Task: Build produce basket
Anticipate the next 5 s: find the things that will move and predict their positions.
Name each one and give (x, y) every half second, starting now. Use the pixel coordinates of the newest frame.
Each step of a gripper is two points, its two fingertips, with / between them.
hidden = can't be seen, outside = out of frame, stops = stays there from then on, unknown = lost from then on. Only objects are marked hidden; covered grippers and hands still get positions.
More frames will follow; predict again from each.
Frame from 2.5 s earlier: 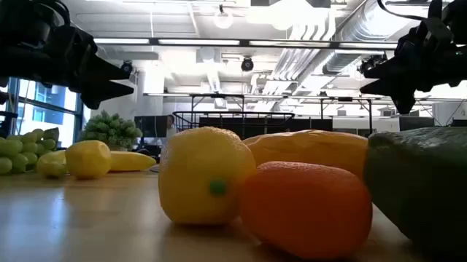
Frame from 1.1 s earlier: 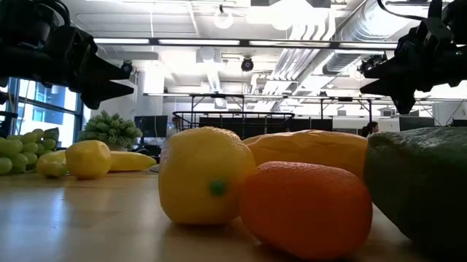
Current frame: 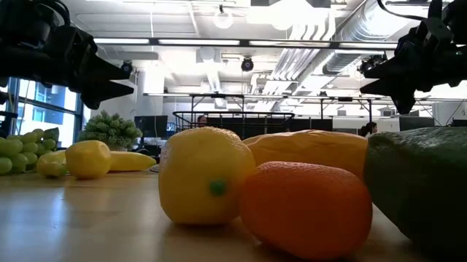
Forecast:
robot's left gripper: (134, 91)/(130, 79) (134, 92)/(133, 81) (134, 78)/(129, 64) (141, 32)/(132, 15) (168, 29)/(158, 11) (191, 55)/(177, 31) (204, 93)/(193, 70) (212, 130)/(206, 116) (213, 163)/(209, 158) (212, 178)/(210, 176) (212, 179)/(210, 176)

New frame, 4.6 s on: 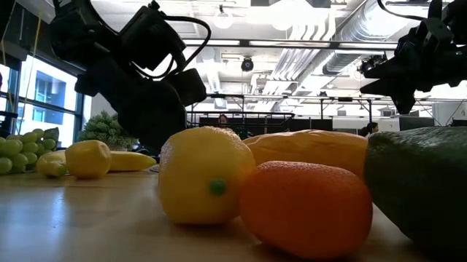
orange oblong mango: hidden hidden (221, 115) (214, 67) (214, 53) (204, 70) (200, 100) (201, 112) hidden hidden hidden
robot's left gripper: (212, 178)/(211, 177) (211, 177)/(209, 174) (209, 134)/(205, 125) (207, 82)/(209, 73) (211, 60)/(219, 54) (196, 81)/(206, 76) (191, 112)/(202, 109) (190, 120)/(202, 118) (190, 118)/(205, 116) (194, 107)/(208, 103) (183, 85)/(197, 76)

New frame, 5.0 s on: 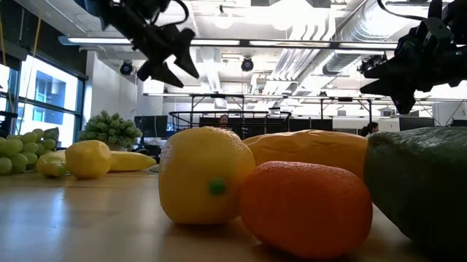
robot's left gripper: (183, 85)/(197, 76) (190, 70)/(203, 52) (190, 53)/(203, 27) (184, 40)/(196, 5) (184, 40)/(195, 5) (152, 73)/(169, 50) (144, 83)/(156, 65) (150, 85)/(163, 69) stops
robot's right gripper: (363, 78)/(360, 91) (363, 78)/(360, 91) (363, 78)/(360, 91) (363, 78)/(360, 91) (365, 73)/(359, 95) (364, 70)/(359, 96) (358, 51)/(356, 85) (356, 25)/(354, 60) (348, 39)/(360, 70) (353, 46)/(384, 77) (389, 60)/(451, 86)

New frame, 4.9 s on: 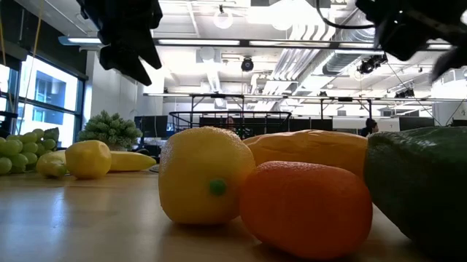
yellow lemon: hidden hidden hidden hidden hidden (433, 148) (367, 107) (294, 73) (268, 74) (267, 89) (268, 112)
robot's left gripper: (151, 85)/(160, 71) (152, 85)/(159, 71) (152, 85)/(159, 71) (152, 85)/(159, 71) (152, 84)/(159, 72) (153, 84)/(159, 72) (156, 87)/(160, 78) (158, 90)/(164, 85) (165, 89)/(176, 82) (168, 85)/(182, 79) (167, 86)/(181, 81)
robot's right gripper: (378, 53)/(432, 82) (425, 90)/outside (451, 138)/outside outside outside (445, 160)/outside (336, 97)/(356, 109) (281, 64)/(293, 74) (258, 66)/(266, 72) (266, 80)/(272, 83) (261, 109)/(267, 112)

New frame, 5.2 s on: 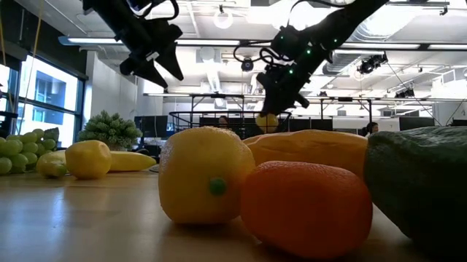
robot's left gripper: (168, 86)/(182, 80) (172, 88)/(185, 76) (158, 95)/(167, 85) (152, 89)/(138, 79) (117, 86)/(84, 71) (50, 70)/outside (9, 52)/outside outside outside outside outside
robot's right gripper: (262, 116)/(268, 118) (262, 119)/(271, 121) (265, 115)/(275, 118) (271, 96)/(282, 101) (269, 77)/(281, 86) (266, 68)/(278, 79) (270, 69)/(284, 80) stops

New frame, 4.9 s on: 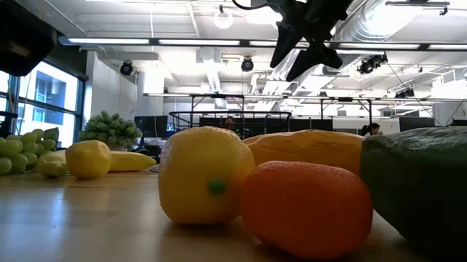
dark avocado: hidden hidden hidden (9, 107) (95, 87) (177, 69) (198, 62) (204, 74) (208, 95) (206, 115) (204, 122)
robot's left gripper: outside outside outside outside (133, 90)/(113, 76) (181, 69)/(181, 61) (197, 63)/(204, 57) (193, 68)/(201, 65) (202, 95)/(210, 94) (199, 113)/(208, 113) (195, 119)/(206, 118)
robot's right gripper: (273, 68)/(286, 80) (273, 69)/(287, 81) (274, 69)/(288, 81) (274, 69)/(288, 81) (271, 67)/(285, 79) (270, 67)/(284, 79) (262, 64)/(274, 75) (267, 74)/(279, 82) (272, 80)/(284, 86) stops

